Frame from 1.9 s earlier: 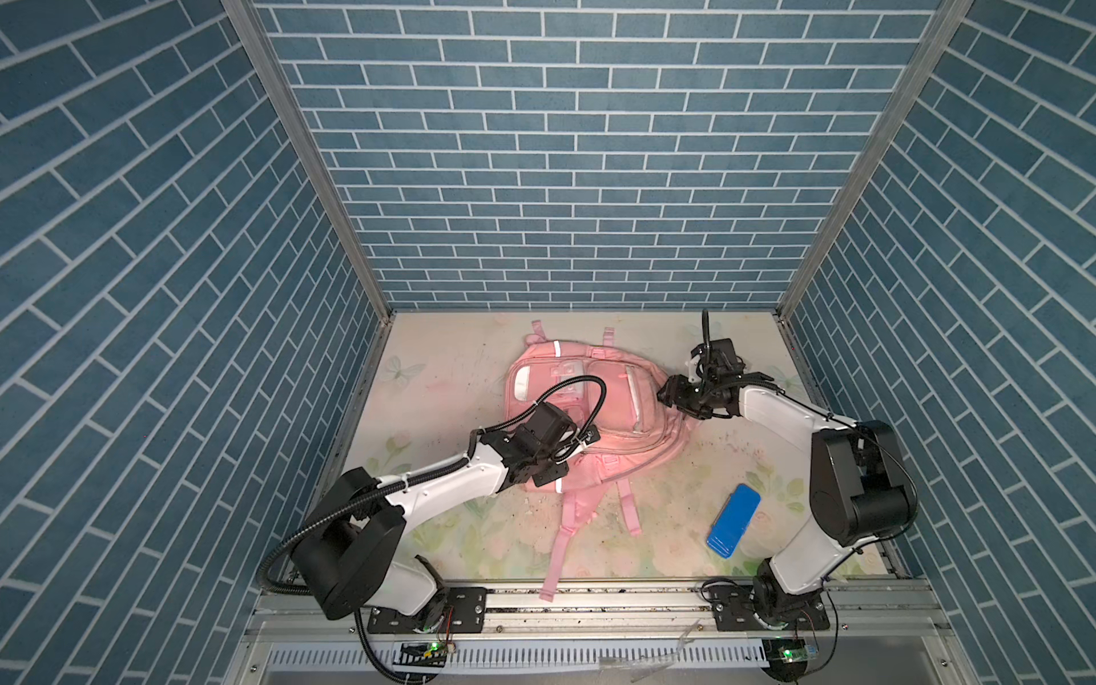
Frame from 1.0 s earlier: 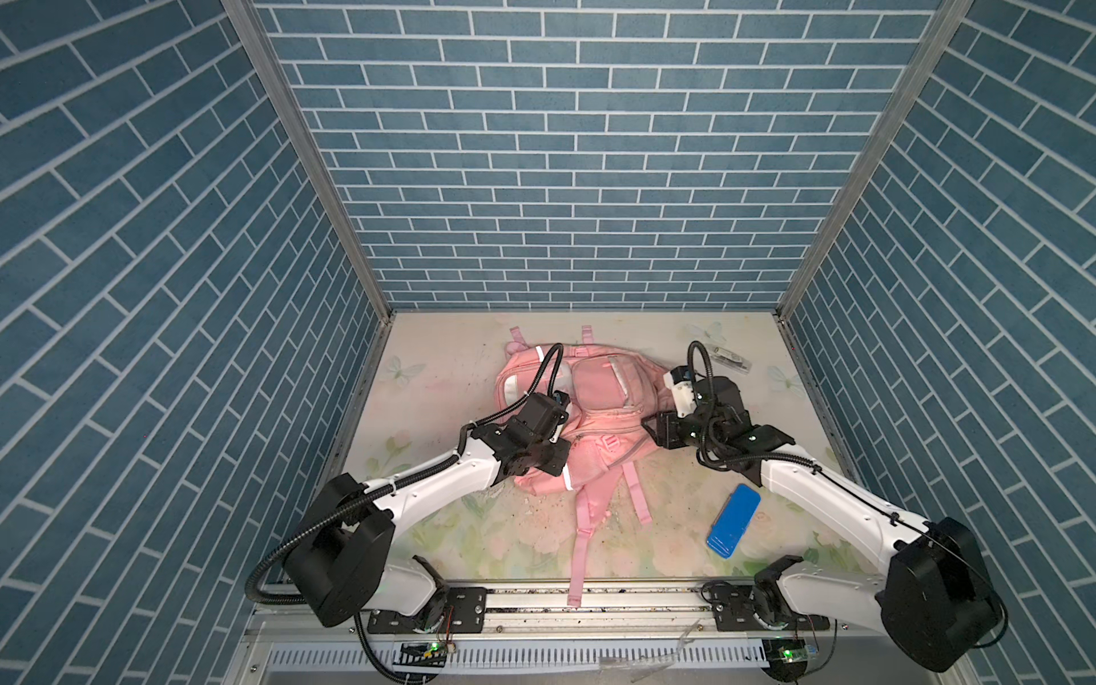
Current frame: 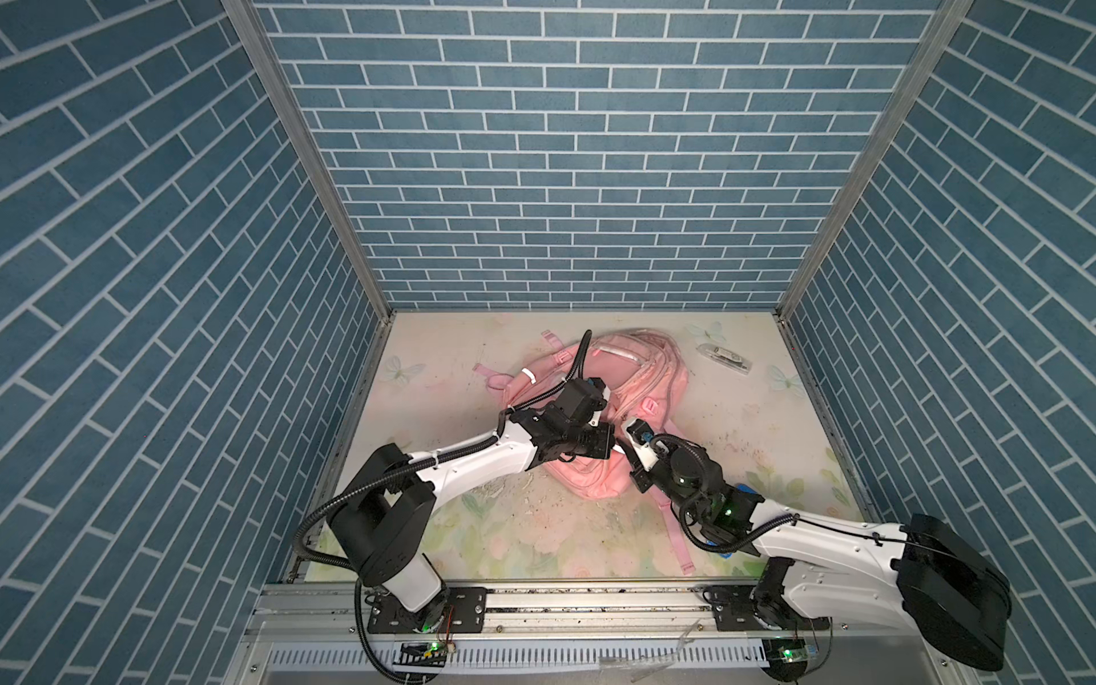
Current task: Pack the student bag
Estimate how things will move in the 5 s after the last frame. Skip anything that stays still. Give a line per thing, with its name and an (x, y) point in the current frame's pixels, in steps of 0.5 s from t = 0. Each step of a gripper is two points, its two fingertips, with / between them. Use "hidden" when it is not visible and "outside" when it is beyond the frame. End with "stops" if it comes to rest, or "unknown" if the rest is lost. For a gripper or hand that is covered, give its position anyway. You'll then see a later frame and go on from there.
robot's left gripper: (613, 442)/(615, 443) (617, 444)/(620, 445) (619, 444)/(621, 444) (619, 444)/(621, 444) (619, 444)/(621, 444) (620, 444)/(622, 444) (619, 443)/(621, 443) (618, 443)/(621, 443) (616, 446)/(619, 447) (600, 452)/(602, 454) (565, 444)/(566, 446)
robot's right gripper: (618, 440)/(627, 432) (624, 432)/(633, 426) (631, 430)/(638, 426) (637, 428)/(648, 422) (636, 426)/(646, 420) (629, 430)/(646, 419) (622, 427)/(635, 419) (633, 418)/(639, 415) (632, 423)/(634, 422) (638, 426)/(639, 424) (652, 412)/(653, 411)

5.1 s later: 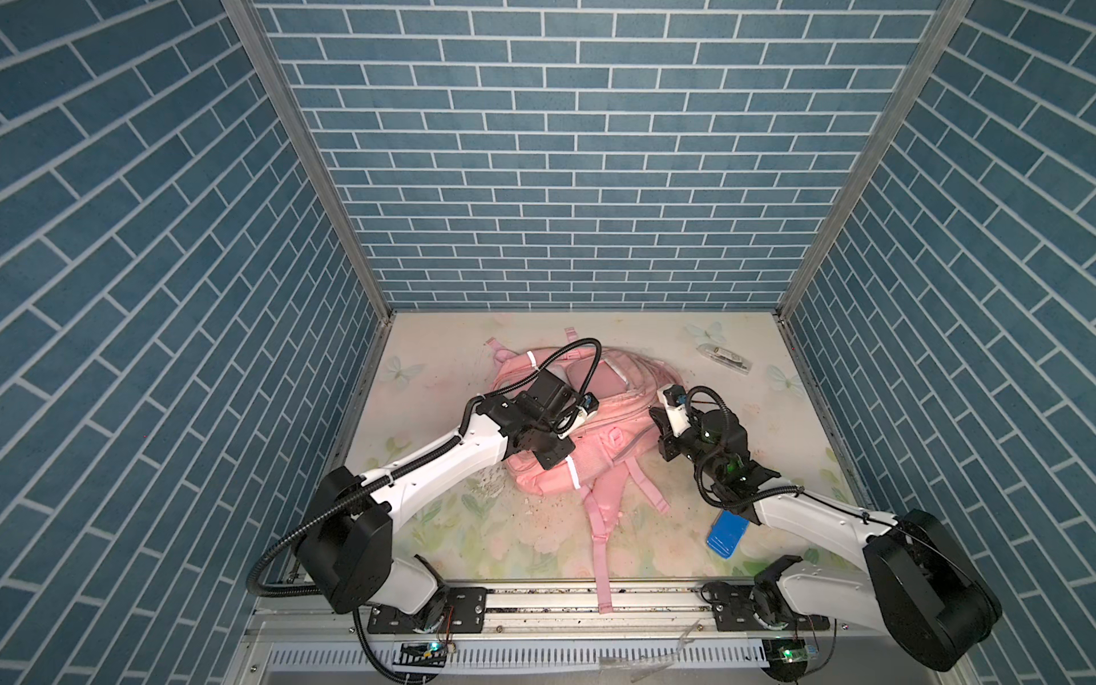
pink backpack: (582, 416) (575, 399) (572, 396) (570, 394) (569, 394) (569, 394) (567, 401) (562, 396) stops
robot's left gripper: (561, 442)/(562, 444) (528, 414)/(533, 421) (539, 429)/(558, 424) (577, 441)/(588, 425) (587, 437)/(595, 420) (585, 427)/(586, 425) (563, 434)/(564, 433) (536, 412)/(538, 411) (518, 419)/(532, 406) (566, 452)/(575, 431) (573, 441)/(579, 419)
robot's right gripper: (653, 411)/(654, 411) (628, 418)/(629, 417) (620, 422)/(621, 422) (620, 425)/(621, 424) (621, 431)/(623, 430) (626, 430)/(627, 429) (645, 411)/(646, 410) (630, 419)/(631, 418) (604, 427)/(604, 426) stops

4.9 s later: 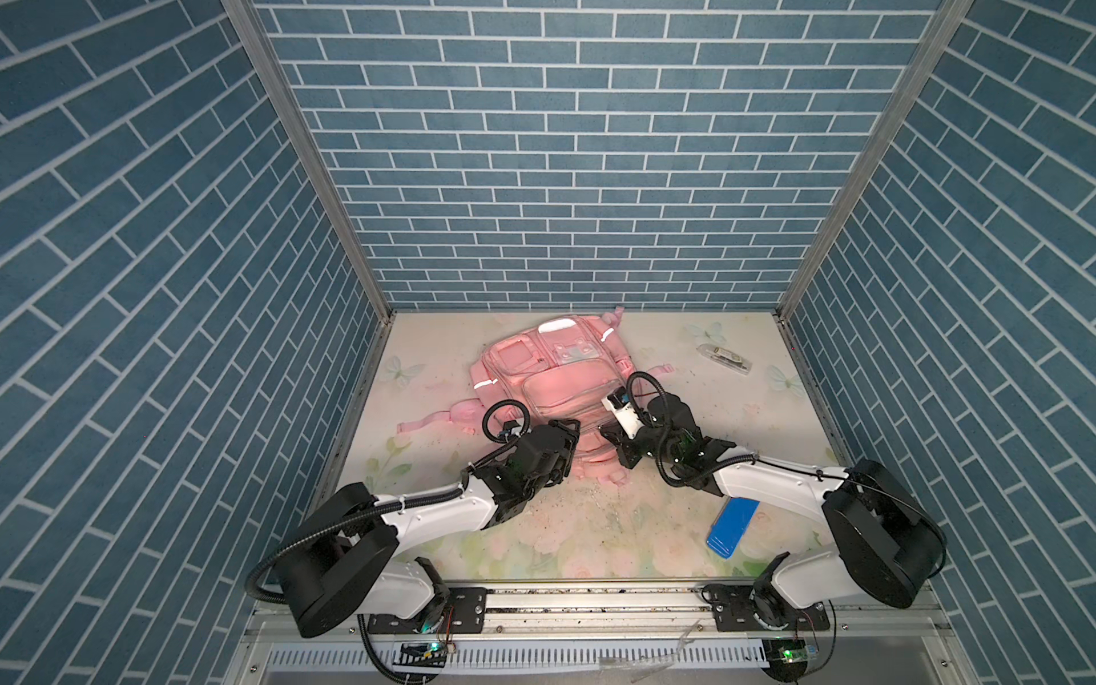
pink backpack: (555, 392) (555, 394) (558, 401) (565, 413) (565, 414) (563, 414) (563, 414) (563, 414) (562, 414) (560, 414) (550, 435)
robot's left gripper: (572, 444)/(578, 422) (571, 432)/(571, 430) (550, 427)/(551, 425) (546, 435)/(547, 433) (545, 433)/(546, 431) (544, 438)/(552, 427) (566, 403)/(584, 402) (586, 418)/(600, 435) (589, 425)/(601, 448) (588, 424)/(589, 425) (568, 427)/(569, 429)
robot's right gripper: (601, 432)/(602, 431) (601, 434)/(602, 433) (627, 419)/(629, 418) (635, 400)/(636, 399) (630, 385)/(631, 384) (635, 381)/(646, 375) (644, 396)/(656, 385) (641, 420)/(650, 403) (643, 414)/(655, 396) (646, 425)/(656, 409) (615, 419)/(620, 402)

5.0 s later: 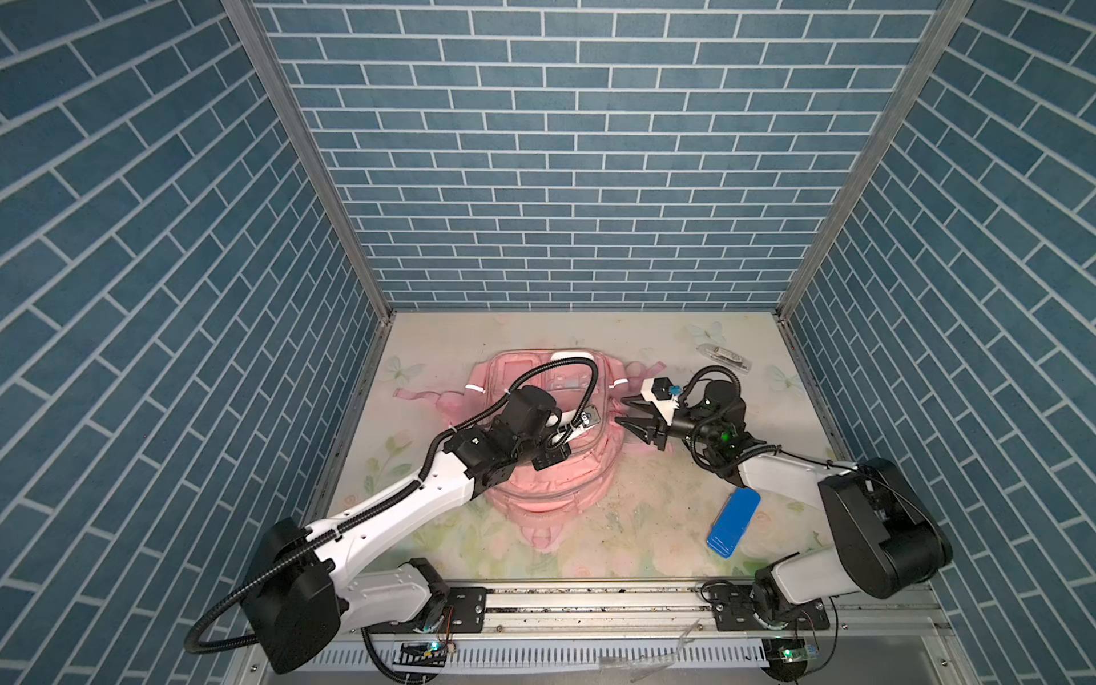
robot's left gripper: (568, 427)/(569, 429) (567, 431)/(568, 433) (566, 432)/(566, 434) (563, 430)/(564, 433) (563, 429)/(564, 431) (563, 427)/(564, 429) (598, 431)/(599, 433) (568, 422)/(588, 444) (547, 438)/(565, 462) (560, 450)/(564, 456) (561, 445)/(563, 446)
robot's right gripper: (615, 419)/(620, 402) (593, 427)/(597, 410) (587, 424)/(589, 411) (590, 428)/(590, 425) (590, 429)/(591, 423) (595, 422)/(595, 421) (615, 430)/(616, 428) (621, 430)/(622, 429) (623, 435)/(623, 433) (624, 434)/(624, 433) (602, 441)/(603, 439)

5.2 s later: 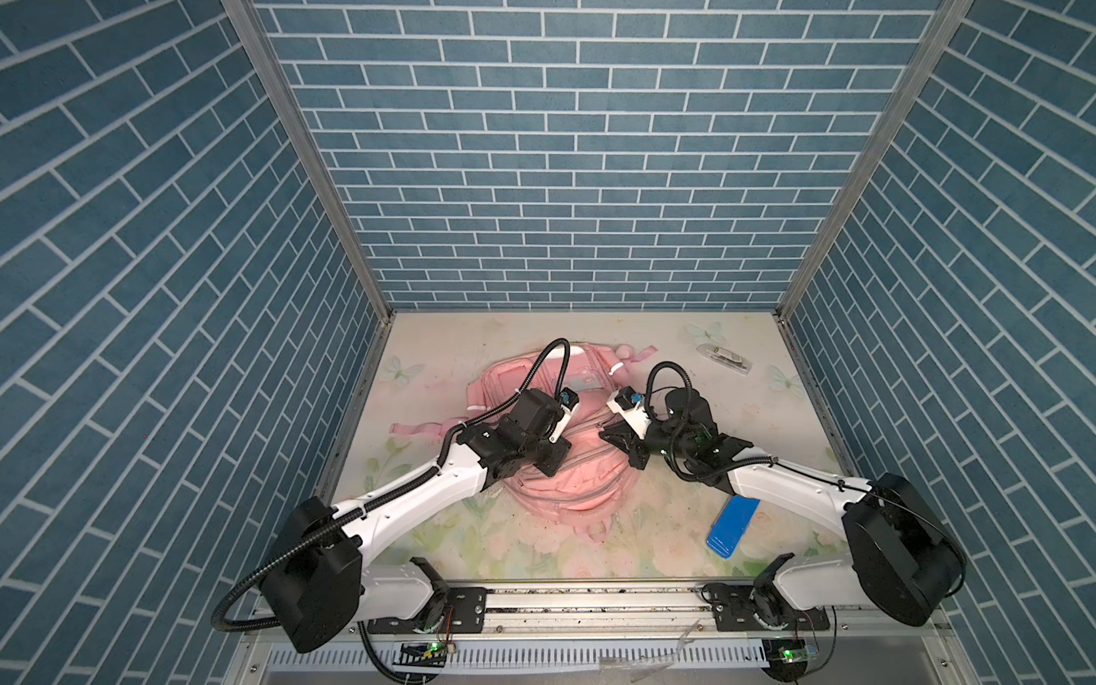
robot's left gripper: (563, 444)/(565, 445) (593, 440)/(595, 441) (593, 437)/(595, 438) (587, 391)/(607, 395) (608, 395)/(629, 400) (602, 408)/(622, 415) (605, 413)/(622, 419) (618, 409)/(620, 409) (598, 363)/(600, 362) (594, 350)/(595, 349) (592, 346)/(593, 345)
robot's right gripper: (600, 434)/(601, 432) (616, 410)/(617, 408) (606, 426)/(607, 424) (610, 436)/(611, 434) (613, 437)/(614, 435) (614, 439)/(615, 437) (617, 441)/(618, 439) (622, 438)/(623, 436) (613, 444)/(614, 442) (607, 442)/(608, 440) (591, 441)/(592, 439)

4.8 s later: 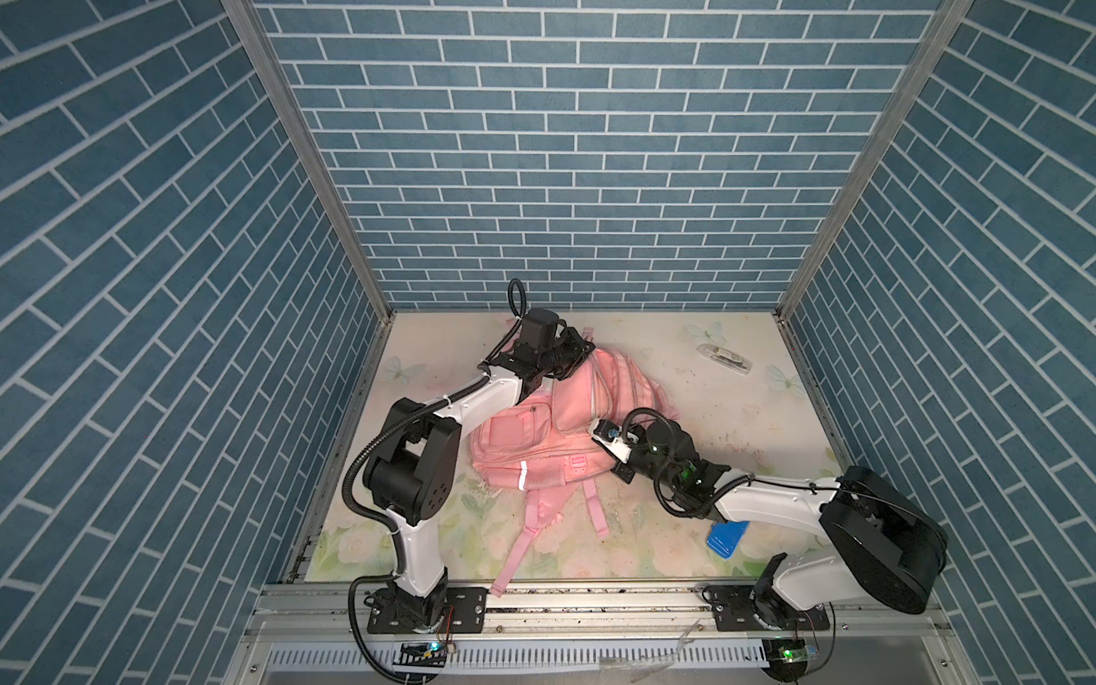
blue pencil case: (733, 519) (733, 519) (733, 519) (733, 519) (733, 519) (729, 513) (729, 492) (711, 440) (663, 384) (603, 366) (591, 373)
robot's left gripper: (591, 345)/(592, 344) (591, 348)/(593, 347) (605, 360)/(626, 361) (595, 393)/(619, 400) (597, 395)/(621, 402) (603, 402)/(627, 410) (610, 412)/(632, 422) (611, 406)/(612, 407) (576, 396)/(578, 396) (572, 397)/(574, 397) (563, 395)/(565, 395)
robot's right gripper: (593, 440)/(594, 438) (594, 442)/(606, 425) (665, 418)/(692, 423) (698, 488)/(734, 514) (701, 515)/(736, 544) (704, 524)/(729, 543) (703, 503)/(724, 517) (696, 468)/(717, 478) (656, 391)/(673, 400) (587, 385)/(603, 392) (568, 392)/(585, 402)

